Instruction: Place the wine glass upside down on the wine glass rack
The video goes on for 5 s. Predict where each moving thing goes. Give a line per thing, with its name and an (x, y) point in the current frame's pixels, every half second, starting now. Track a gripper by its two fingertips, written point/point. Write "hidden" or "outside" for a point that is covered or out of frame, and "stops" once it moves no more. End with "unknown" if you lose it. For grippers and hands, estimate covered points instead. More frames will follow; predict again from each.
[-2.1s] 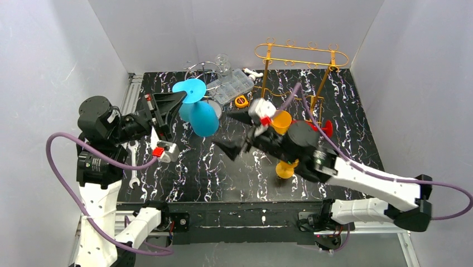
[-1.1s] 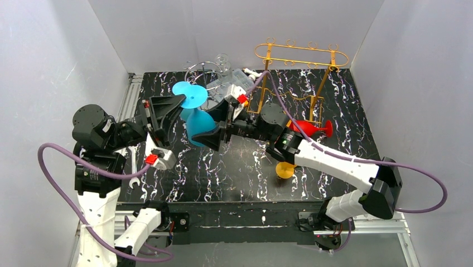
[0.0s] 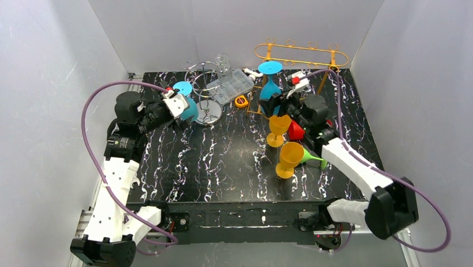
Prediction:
blue wine glass: (270, 89) (264, 84) (265, 79) (265, 78) stops
green wine glass: (308, 156) (308, 156) (308, 156) (308, 156) (308, 156) (308, 156) (308, 156) (308, 156) (308, 156) (298, 153) (294, 151)
robot's right gripper: (260, 100)/(276, 92) (254, 93)/(269, 87) (255, 88)/(270, 83) (255, 86)/(271, 81) (255, 89)/(272, 84) (264, 88)/(284, 83) (304, 112)/(324, 118) (303, 131)/(322, 137) (307, 143)/(325, 158) (309, 154)/(320, 169) (313, 148)/(320, 162)

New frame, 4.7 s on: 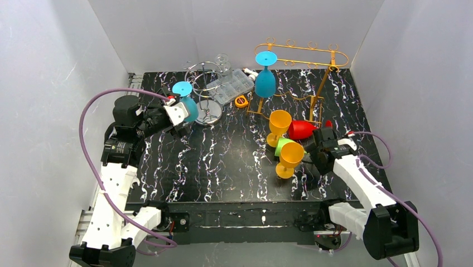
green wine glass: (294, 151) (294, 150) (297, 150) (305, 140) (311, 128) (303, 109) (278, 87) (234, 113) (202, 141) (197, 151) (202, 142)
red wine glass: (309, 129) (309, 129) (309, 129) (324, 121) (339, 113) (345, 109) (352, 113) stops
robot's left gripper: (181, 96)/(194, 120) (181, 97)/(194, 121) (181, 97)/(193, 121) (181, 97)/(193, 121) (181, 95)/(193, 120) (180, 90)/(193, 116) (182, 83)/(196, 111) (184, 77)/(195, 112) (191, 97)/(198, 129) (194, 118)/(194, 119) (190, 111)/(190, 111)
robot's right gripper: (310, 153)/(319, 168) (314, 148)/(320, 162) (322, 142)/(330, 154) (321, 156)/(325, 160) (332, 139)/(332, 139) (321, 114)/(321, 114) (303, 79)/(303, 79) (240, 98)/(240, 98) (207, 117)/(207, 117) (203, 121)/(203, 121) (205, 126)/(218, 97)

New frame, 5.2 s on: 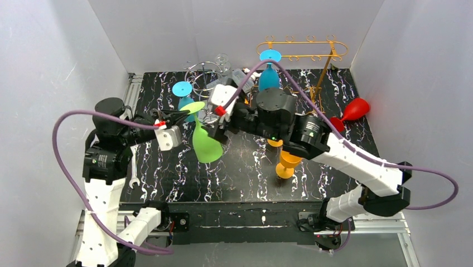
green wine glass: (204, 136) (202, 108) (199, 106) (194, 109) (225, 92) (288, 77) (297, 80) (306, 81) (311, 78) stops
robot's left gripper: (191, 112)/(191, 112) (185, 91)/(185, 91) (184, 91)/(184, 91) (185, 92)/(185, 92) (185, 91)/(186, 93) (174, 73)/(190, 101) (174, 72)/(191, 98) (178, 78)/(193, 103) stops
robot's right gripper: (202, 126)/(214, 95) (211, 132)/(219, 111) (200, 129)/(207, 108) (194, 124)/(204, 106) (196, 128)/(203, 111) (245, 99)/(262, 86) (294, 95)/(316, 94) (291, 94)/(310, 94) (299, 89)/(318, 92) stops

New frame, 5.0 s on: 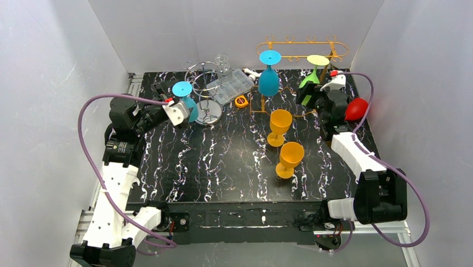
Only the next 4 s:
green wine glass: (311, 79) (307, 84) (298, 94) stops
red wine glass: (351, 113) (352, 113) (352, 113) (352, 113) (352, 113) (351, 113) (350, 115) (352, 117) (356, 124)
robot's left gripper: (180, 82)/(193, 106) (180, 82)/(193, 107) (179, 82)/(193, 107) (180, 85)/(193, 110) (182, 90)/(194, 115) stops
robot's right gripper: (298, 89)/(318, 92) (299, 90)/(319, 93) (307, 87)/(326, 93) (340, 118)/(355, 132) (341, 113)/(352, 125) (335, 114)/(343, 121) (332, 114)/(345, 121) (334, 117)/(341, 120) (331, 122)/(336, 125)

